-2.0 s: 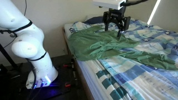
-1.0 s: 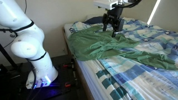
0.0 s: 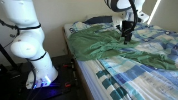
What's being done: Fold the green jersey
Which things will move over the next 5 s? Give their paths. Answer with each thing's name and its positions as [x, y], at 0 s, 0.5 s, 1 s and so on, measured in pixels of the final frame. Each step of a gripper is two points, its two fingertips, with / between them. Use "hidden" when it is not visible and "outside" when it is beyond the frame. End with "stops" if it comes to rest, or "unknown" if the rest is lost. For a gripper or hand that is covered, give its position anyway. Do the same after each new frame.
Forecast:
green jersey: [109, 48] [109, 48] [109, 48] [109, 48] [109, 48] [109, 48] [110, 47] [106, 43] [103, 42] [99, 42] [97, 42]
gripper: [125, 44]/[122, 37] [138, 46]/[136, 39] [143, 52]/[141, 45] [140, 54]/[140, 47] [137, 57]/[137, 50] [135, 57]/[135, 53] [134, 50]/[134, 50] [131, 34]/[131, 34] [128, 32]/[128, 32] [114, 28]/[114, 28] [103, 28]/[103, 28]

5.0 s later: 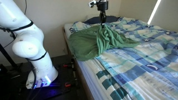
gripper: [103, 28]/[103, 28] [103, 28]/[103, 28] [96, 27]/[96, 27] [89, 28]/[89, 28] [85, 31]/[85, 30] [84, 34]/[84, 34] [85, 35]/[83, 33] [87, 30]/[82, 27] [85, 27]/[80, 26] stops

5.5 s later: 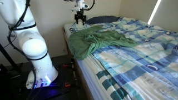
gripper: [83, 25]/[78, 24] [85, 28]/[79, 27] [88, 29]/[82, 28] [88, 30]/[83, 29] [88, 30]/[86, 30] [87, 30]/[87, 30] [88, 27]/[88, 27] [88, 24]/[88, 24] [87, 24]/[87, 24] [87, 25]/[87, 25] [87, 29]/[87, 29]

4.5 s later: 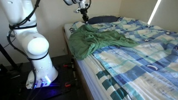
gripper: [87, 25]/[87, 25] [87, 29]/[87, 29] [86, 30]/[86, 30] [87, 31]/[87, 31] [88, 36]/[88, 35] [88, 39]/[88, 39] [86, 39]/[87, 38] [82, 34]/[83, 32] [82, 30]/[81, 27] [85, 27]/[82, 26] [89, 28]/[85, 28]

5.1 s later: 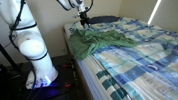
gripper: [89, 28]/[85, 28] [90, 29]/[86, 30] [91, 31]/[86, 32] [91, 32]/[89, 32] [92, 30]/[91, 30] [94, 30]/[92, 31] [93, 31]/[92, 31] [92, 29]/[92, 29] [92, 29]/[92, 29] [93, 33]/[93, 32] [95, 34]/[95, 34]

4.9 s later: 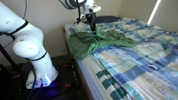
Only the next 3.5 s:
gripper: [95, 34]/[95, 34] [95, 35]/[95, 34] [97, 36]/[97, 36] [99, 38]/[99, 38] [98, 39]/[99, 37] [96, 37]/[97, 32] [91, 33]/[92, 29] [90, 33]/[91, 29]

